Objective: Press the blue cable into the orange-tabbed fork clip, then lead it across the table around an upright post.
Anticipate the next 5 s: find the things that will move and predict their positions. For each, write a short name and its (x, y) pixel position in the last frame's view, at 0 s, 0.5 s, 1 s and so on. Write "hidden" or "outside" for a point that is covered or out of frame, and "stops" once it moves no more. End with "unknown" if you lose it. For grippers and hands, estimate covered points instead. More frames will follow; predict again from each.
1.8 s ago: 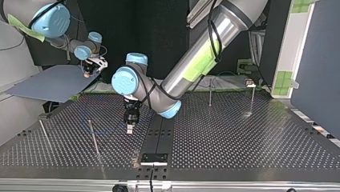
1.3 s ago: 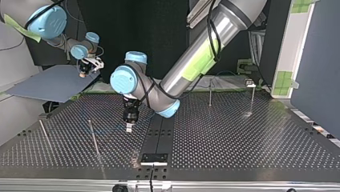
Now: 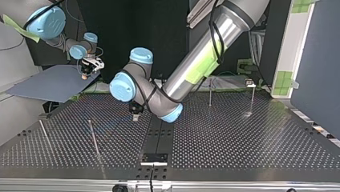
robot's left gripper: (136, 116) (141, 113) (143, 111) (126, 111) (105, 113) (101, 115) (107, 115) (109, 116) (113, 117) stops

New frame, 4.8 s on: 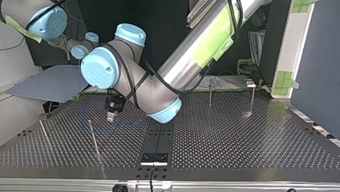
robot's left gripper: (113, 115) (114, 119) (116, 122) (119, 120) (126, 114) (130, 103) (140, 95) (156, 86) (165, 77) (173, 64) (177, 54)

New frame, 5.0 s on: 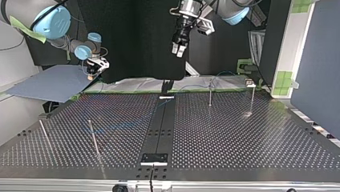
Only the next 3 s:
robot's left gripper: (177, 54) (188, 52) (196, 48) stops

